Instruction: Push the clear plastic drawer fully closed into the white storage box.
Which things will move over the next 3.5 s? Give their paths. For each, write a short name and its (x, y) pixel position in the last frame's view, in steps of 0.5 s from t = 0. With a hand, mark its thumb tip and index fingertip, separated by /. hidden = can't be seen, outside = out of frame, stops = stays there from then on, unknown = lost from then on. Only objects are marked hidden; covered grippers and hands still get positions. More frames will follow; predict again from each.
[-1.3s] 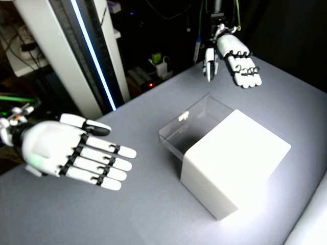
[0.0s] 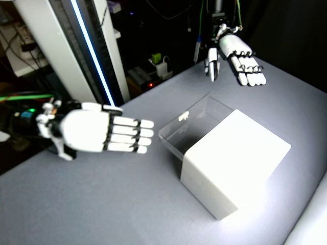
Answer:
clear plastic drawer: (204, 139) (204, 139) (205, 139) (215, 147) (230, 158) (232, 160) stops
left robot hand: (123, 111)/(153, 124) (137, 101)/(170, 108) (147, 95)/(182, 98) (155, 99)/(191, 104) (168, 108)/(203, 114) (156, 108)/(190, 116) (138, 106)/(171, 116) (127, 105)/(159, 116)
right robot hand: (213, 81)/(245, 84) (217, 81)/(247, 83) (219, 80)/(248, 82) (220, 80)/(249, 82) (220, 80)/(249, 82) (220, 78)/(249, 78) (220, 76)/(250, 74) (220, 75)/(250, 71)

